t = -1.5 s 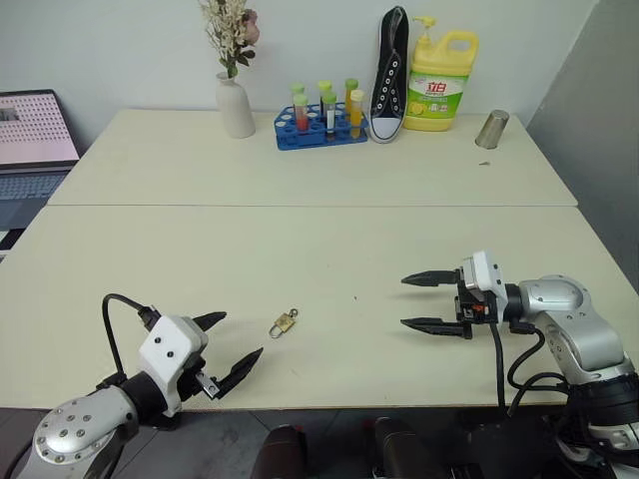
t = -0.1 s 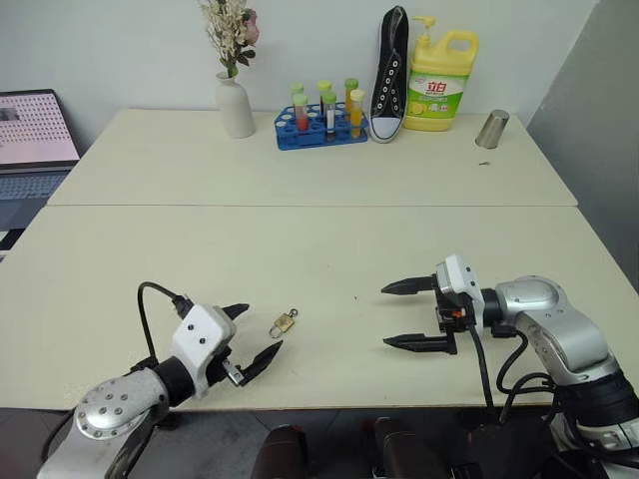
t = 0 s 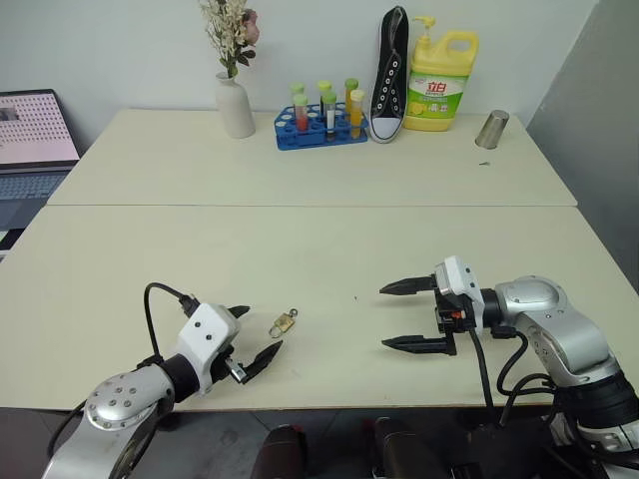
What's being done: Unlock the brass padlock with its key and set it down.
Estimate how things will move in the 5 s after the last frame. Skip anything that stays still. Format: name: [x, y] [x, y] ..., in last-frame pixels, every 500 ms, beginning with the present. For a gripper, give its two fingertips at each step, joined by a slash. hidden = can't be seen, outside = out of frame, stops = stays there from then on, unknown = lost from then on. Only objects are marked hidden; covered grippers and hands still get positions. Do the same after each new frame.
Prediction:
brass padlock: [283, 325] [282, 325] [282, 324] [297, 316] [346, 277] [354, 281] [352, 280] [353, 283] [353, 288] stops
small metal key: [293, 313] [293, 314] [293, 314] [311, 309] [364, 278] [373, 283] [371, 282] [371, 285] [371, 289] stops
left gripper: [251, 307]/[284, 340] [263, 310]/[287, 335] [275, 313]/[290, 329] [301, 306]/[308, 319] [356, 269]/[353, 285] [366, 273]/[360, 288] [364, 271]/[358, 287] [365, 275]/[358, 290] [365, 280]/[358, 294] stops
right gripper: [378, 291]/[381, 341] [377, 292]/[379, 343] [375, 293]/[377, 345] [384, 292]/[383, 342] [403, 281]/[390, 320] [382, 268]/[369, 302] [375, 270]/[366, 296] [371, 280]/[366, 291] [368, 287]/[366, 290] stops

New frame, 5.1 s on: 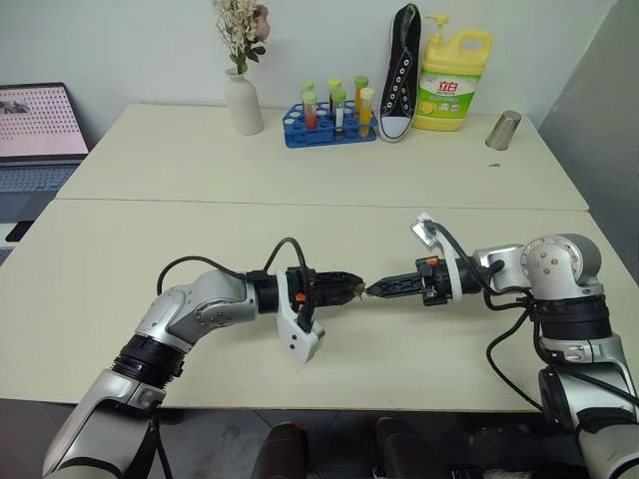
brass padlock: [350, 289] [350, 289] [350, 289] [351, 286] [352, 282] [352, 282] [353, 280] [356, 270] stops
left gripper: [363, 281]/[355, 295] [363, 281]/[355, 295] [363, 281]/[355, 295] [364, 277]/[356, 293] [364, 273]/[357, 289] [364, 273]/[357, 289] [364, 270]/[359, 293] [352, 251]/[353, 296] [309, 231]/[317, 248] [344, 249]/[346, 253] [344, 265]/[346, 271]
right gripper: [366, 289]/[364, 292] [366, 289]/[364, 292] [365, 289]/[363, 292] [370, 281]/[362, 298] [360, 267]/[348, 297] [358, 271]/[348, 291] [356, 274]/[349, 284] [358, 265]/[353, 276] stops

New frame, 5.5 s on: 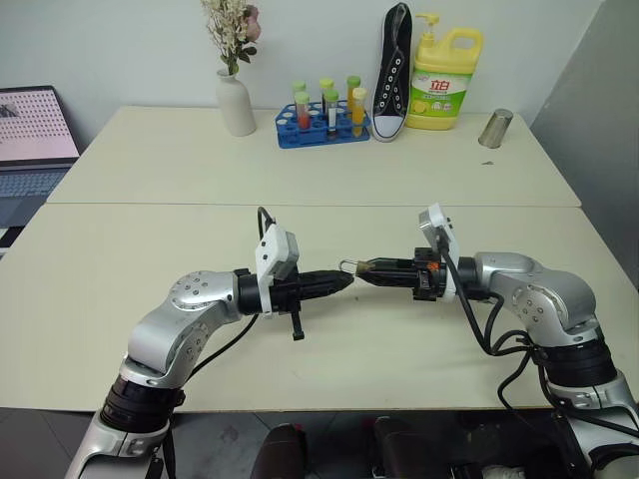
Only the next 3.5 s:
brass padlock: [358, 267] [358, 267] [358, 269] [359, 268] [360, 266] [360, 272] [359, 296] [355, 299]
left gripper: [352, 275]/[354, 279] [353, 271]/[355, 274] [347, 283]/[349, 287] [353, 271]/[354, 275] [357, 257]/[359, 261] [345, 263]/[348, 275] [314, 272]/[321, 318] [318, 276]/[326, 332]
right gripper: [361, 262]/[355, 274] [361, 262]/[355, 274] [362, 264]/[356, 276] [362, 264]/[356, 276] [362, 264]/[356, 276] [363, 270]/[357, 282] [363, 294]/[357, 305] [354, 297]/[347, 306]

